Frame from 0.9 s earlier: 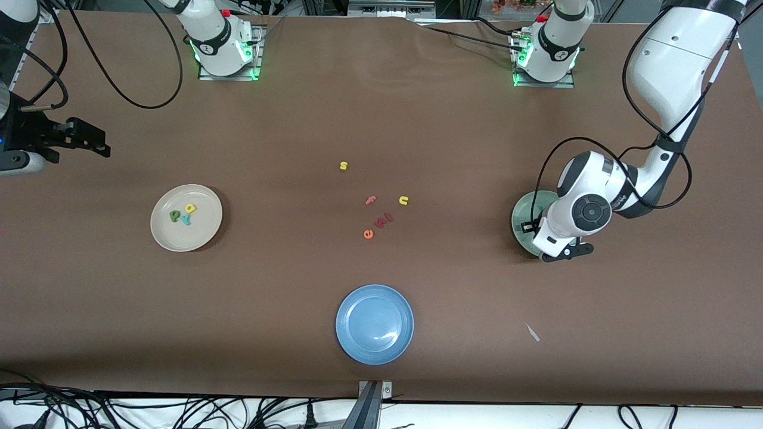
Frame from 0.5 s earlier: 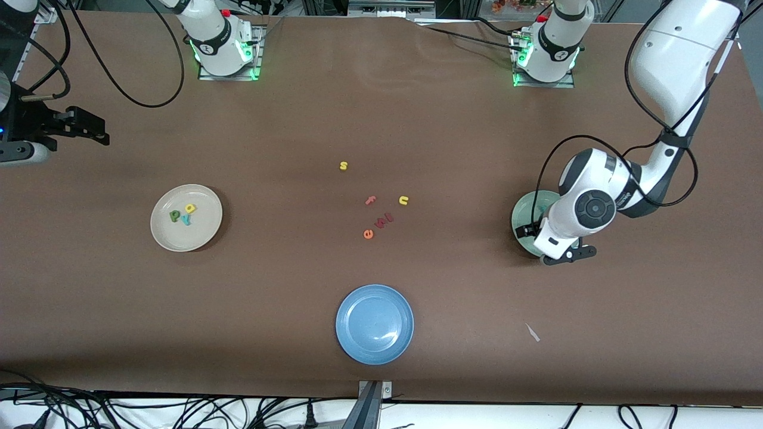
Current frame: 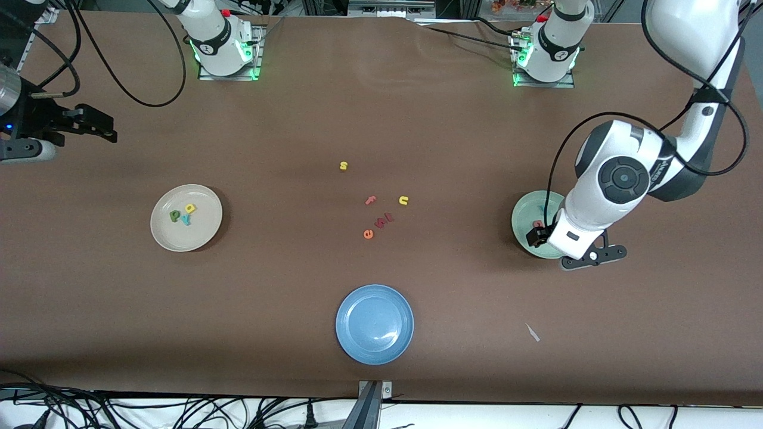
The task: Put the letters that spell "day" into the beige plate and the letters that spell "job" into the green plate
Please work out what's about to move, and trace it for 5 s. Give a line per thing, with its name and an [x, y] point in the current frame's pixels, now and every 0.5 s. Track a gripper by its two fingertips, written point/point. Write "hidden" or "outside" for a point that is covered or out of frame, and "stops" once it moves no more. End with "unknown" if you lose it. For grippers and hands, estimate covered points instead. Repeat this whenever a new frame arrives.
robot's left gripper: [536, 243]/[572, 235] [548, 244]/[587, 234] [544, 227]/[584, 226] [559, 203]/[603, 211] [605, 191]/[652, 195] [590, 173]/[636, 177] [599, 161]/[646, 165] stops

